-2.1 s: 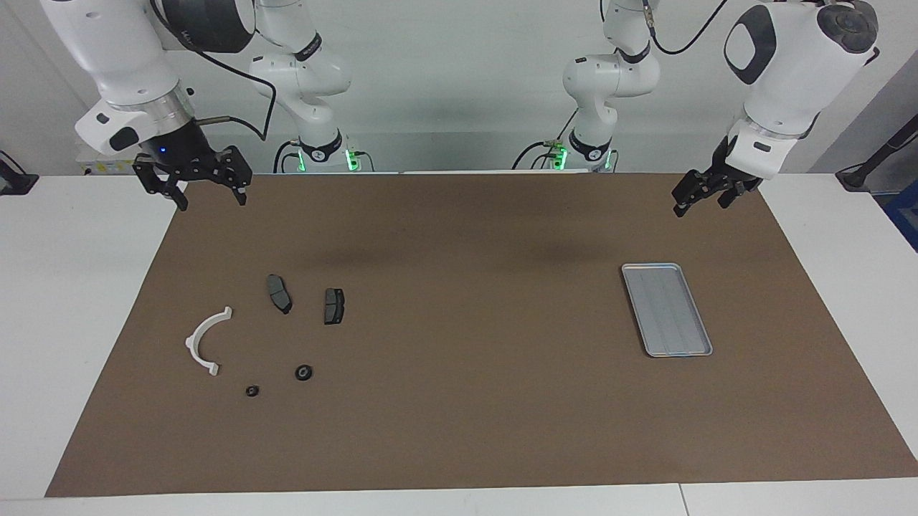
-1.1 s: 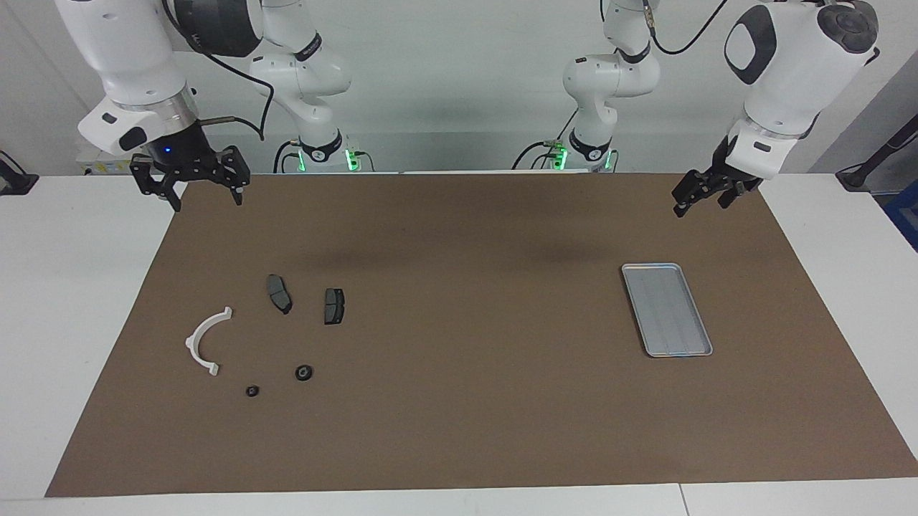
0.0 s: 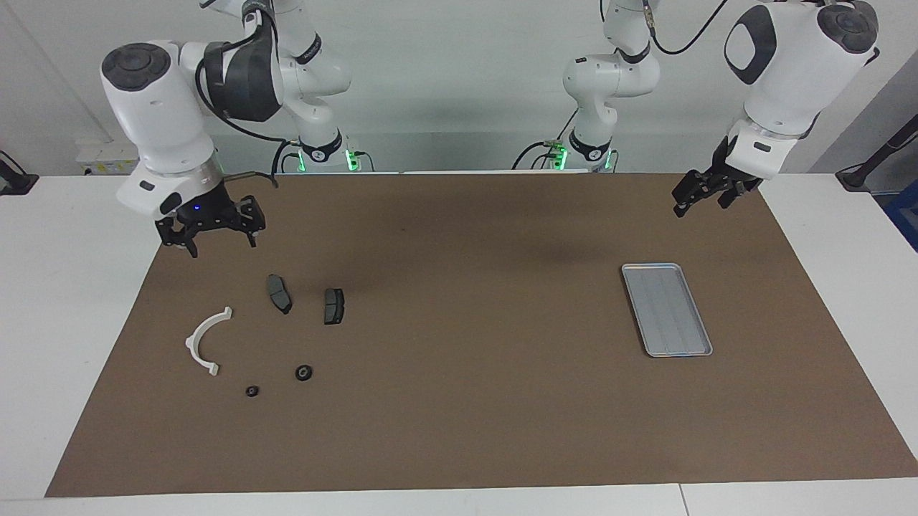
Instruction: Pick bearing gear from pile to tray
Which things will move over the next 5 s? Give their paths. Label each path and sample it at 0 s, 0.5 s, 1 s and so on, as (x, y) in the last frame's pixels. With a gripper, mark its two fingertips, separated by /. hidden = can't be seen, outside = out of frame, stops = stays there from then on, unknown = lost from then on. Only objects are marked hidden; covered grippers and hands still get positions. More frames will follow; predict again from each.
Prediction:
larger black bearing gear: (303, 373) (303, 373) (303, 373) (303, 373) (303, 373) (303, 373) (303, 373) (303, 372) (327, 365) (395, 344) (476, 317)
robot's right gripper: (197, 253)/(251, 244) (236, 307)/(284, 299) (259, 343)/(304, 337) (274, 365)/(317, 359) (281, 375)/(321, 369) (284, 376)/(319, 370) (287, 376)/(317, 372) (294, 377)/(310, 374) (305, 368)/(321, 366) (383, 344)/(398, 346) (466, 312)/(479, 319)

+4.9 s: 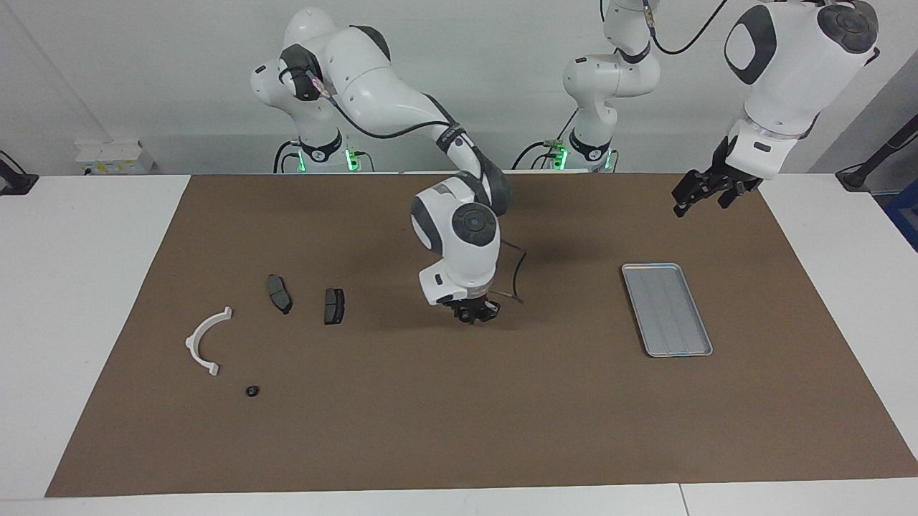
larger black bearing gear: (473, 318) (501, 307) stops
robot's left gripper: (682, 212)/(723, 204) (682, 212)/(723, 204) (682, 212)/(723, 204) (685, 212)/(725, 203) (687, 216)/(727, 206) (618, 238)/(656, 225) (535, 283)/(570, 268) (495, 307)/(527, 292) (497, 317)/(528, 300) (496, 316)/(524, 301) (502, 313)/(513, 306)
robot's right gripper: (458, 315)/(472, 321) (490, 304)/(502, 312) (498, 304)/(509, 311) (495, 303)/(512, 313) (472, 300)/(506, 320) (429, 311)/(469, 325) (376, 326)/(420, 335) (378, 326)/(422, 334) (377, 326)/(421, 334) (313, 349)/(358, 352) (243, 379)/(289, 377)

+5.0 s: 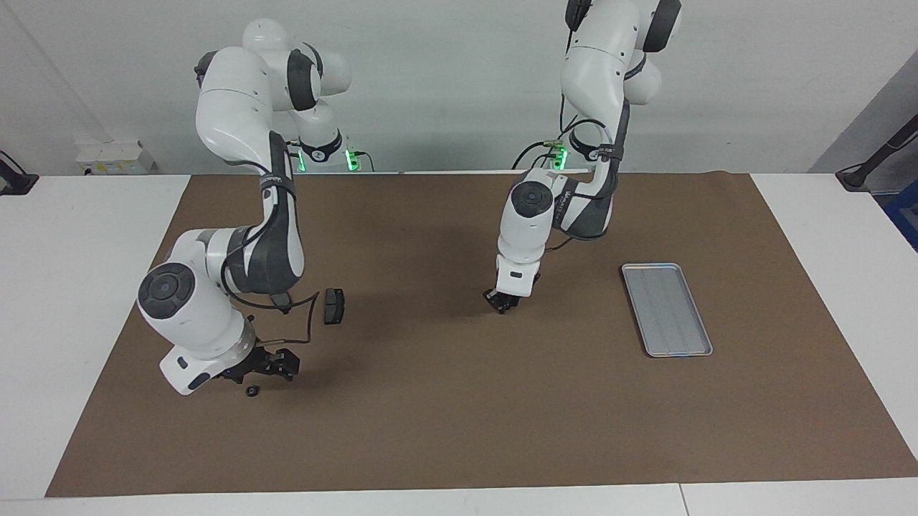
larger black bearing gear: (503, 304) (514, 303) (631, 277) (667, 286) (664, 288) stops
smaller black bearing gear: (251, 390) (251, 390) (251, 390) (251, 390) (251, 390) (251, 390) (251, 390) (252, 378) (274, 332) (322, 284) (399, 250)
robot's left gripper: (502, 313)/(513, 306) (517, 312)/(528, 304) (635, 284)/(648, 279) (679, 294)/(691, 290) (664, 293)/(676, 288) (658, 294)/(669, 290) (656, 295)/(668, 291) (653, 296)/(670, 289) (656, 299)/(688, 288) (652, 301)/(686, 291) (642, 299)/(676, 290)
robot's right gripper: (242, 379)/(289, 377) (232, 392)/(278, 389) (232, 392)/(277, 389) (232, 393)/(273, 390) (229, 392)/(270, 390) (242, 394)/(262, 393) (246, 394)/(258, 393) (252, 381)/(264, 380) (259, 330)/(272, 329) (316, 283)/(329, 283) (394, 245)/(407, 247)

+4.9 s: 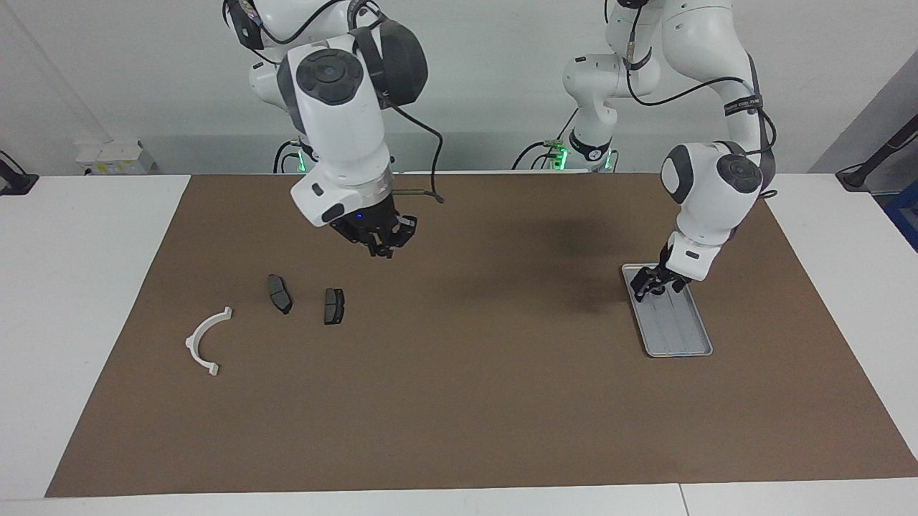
smaller black bearing gear: (382, 254) (452, 240) (498, 261) (504, 283) (506, 299) stops
robot's left gripper: (642, 300)/(676, 290) (641, 298)/(675, 288) (643, 297)/(677, 288) (643, 297)/(677, 288) (644, 297)/(677, 288) (643, 297)/(677, 288) (640, 298)/(674, 288) (599, 300)/(632, 288) (496, 311)/(529, 297) (499, 316)/(526, 304) (498, 313)/(518, 304)
robot's right gripper: (375, 252)/(388, 254) (444, 239)/(455, 242) (491, 260)/(501, 263) (500, 285)/(510, 289) (501, 300)/(509, 304) (501, 303)/(509, 307) (492, 297)/(520, 309) (443, 270)/(487, 283) (330, 261)/(382, 263) (245, 246)/(300, 242) (213, 227)/(265, 223)

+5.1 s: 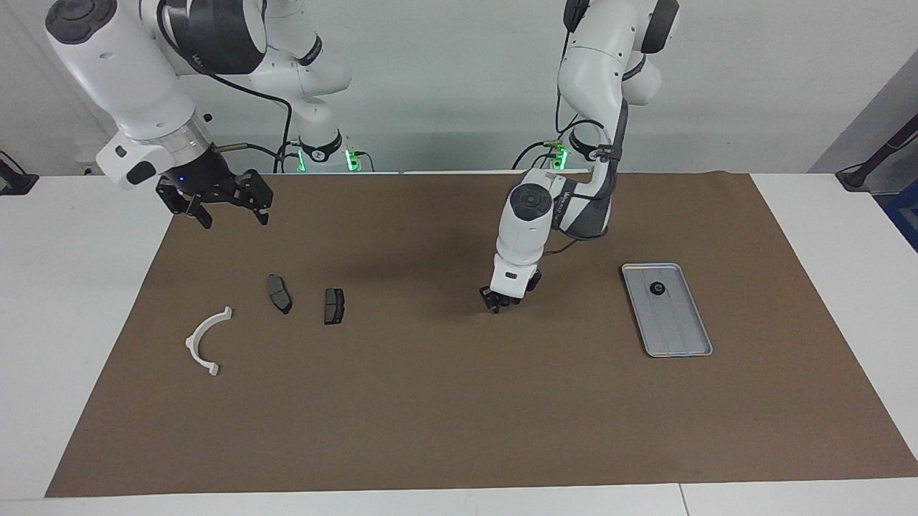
smaller black bearing gear: (505, 301) (512, 300) (566, 286) (616, 295) (666, 305) (666, 310) stops
robot's left gripper: (496, 312)/(516, 303) (502, 310)/(510, 306) (556, 299)/(565, 295) (650, 290)/(659, 288) (669, 309)/(678, 307) (668, 316)/(676, 314) (664, 319)/(677, 316) (678, 291)/(714, 281) (693, 228)/(733, 220) (699, 222)/(739, 214) (704, 217)/(745, 209)
robot's right gripper: (211, 224)/(263, 221) (187, 216)/(241, 211) (183, 213)/(237, 208) stops

